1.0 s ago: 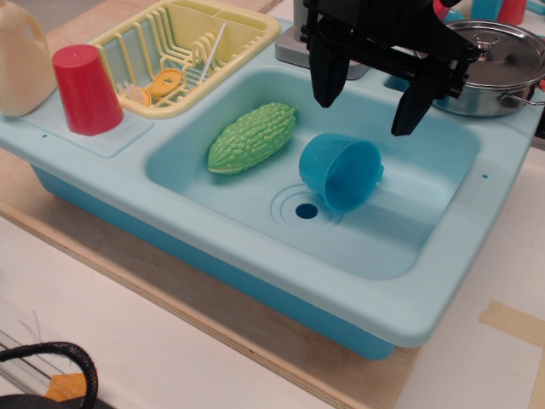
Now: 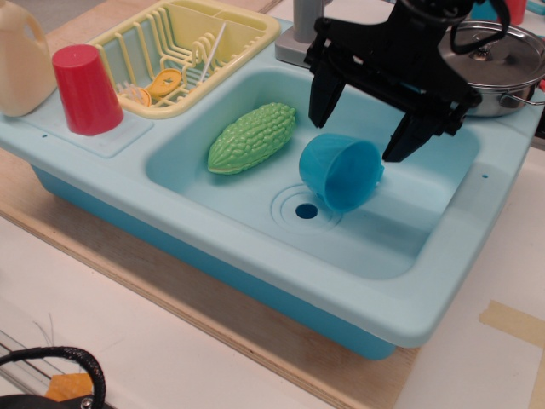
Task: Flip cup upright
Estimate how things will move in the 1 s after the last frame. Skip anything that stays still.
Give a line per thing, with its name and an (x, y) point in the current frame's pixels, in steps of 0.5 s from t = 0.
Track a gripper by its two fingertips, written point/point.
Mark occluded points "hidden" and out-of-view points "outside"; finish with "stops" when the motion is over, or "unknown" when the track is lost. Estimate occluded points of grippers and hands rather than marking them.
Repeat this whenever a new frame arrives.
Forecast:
blue plastic cup: (341, 172) (343, 170) (354, 162)
black robot gripper: (318, 126)/(391, 161) (304, 148)/(367, 178) (307, 153)/(353, 170)

